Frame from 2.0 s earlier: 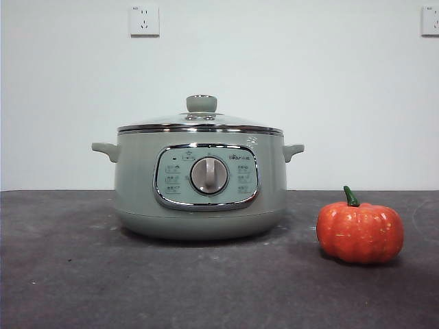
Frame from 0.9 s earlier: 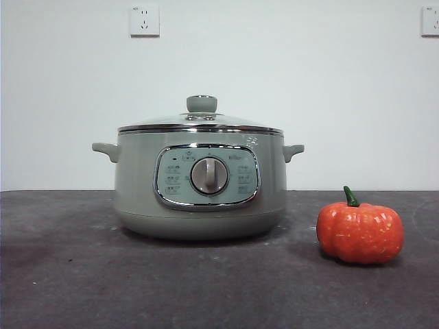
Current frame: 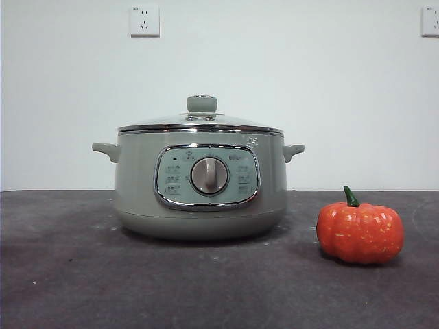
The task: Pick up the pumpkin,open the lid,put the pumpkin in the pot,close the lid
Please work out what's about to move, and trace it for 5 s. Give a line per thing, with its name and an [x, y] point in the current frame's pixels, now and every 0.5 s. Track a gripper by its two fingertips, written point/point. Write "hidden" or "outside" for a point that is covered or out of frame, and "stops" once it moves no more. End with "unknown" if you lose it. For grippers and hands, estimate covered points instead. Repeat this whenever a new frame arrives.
orange pumpkin: [360, 230] [360, 230] [361, 231] [363, 232] [372, 91] hidden hidden [429, 3] [404, 10] [321, 33] [223, 116]
glass pot lid with knob: [200, 119] [200, 119] [200, 119] [200, 119] [200, 119] [200, 119] [200, 119] [200, 119] [185, 99] [124, 15] hidden
left gripper: outside outside outside outside outside [166, 56]/[207, 33] [184, 114]/[226, 107] [191, 112]/[221, 109] [194, 111]/[218, 108] outside outside
right gripper: outside [351, 120]/[410, 142] [330, 208]/[390, 208] [331, 237]/[394, 226] [337, 88]/[407, 87] outside outside outside outside [279, 25]/[339, 45] [196, 118]/[245, 120]

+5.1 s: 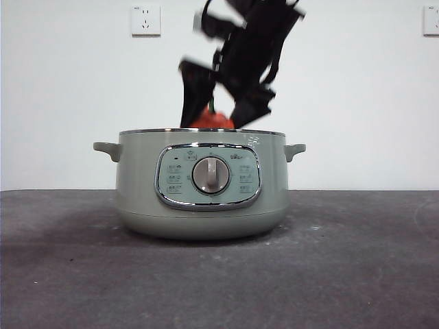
glass pot lid with knob: hidden hidden [107, 1] [150, 33] [188, 93] [199, 115] [200, 119] stops
left gripper: outside outside outside [141, 25]/[172, 19] [178, 76]/[206, 71] [190, 102]/[216, 98] [194, 111]/[218, 108] [190, 107]/[218, 103] [150, 28]/[187, 15] outside outside
right gripper: [184, 131]/[232, 131] [184, 177]/[232, 178] [248, 37]/[303, 41] outside outside outside outside outside outside outside outside

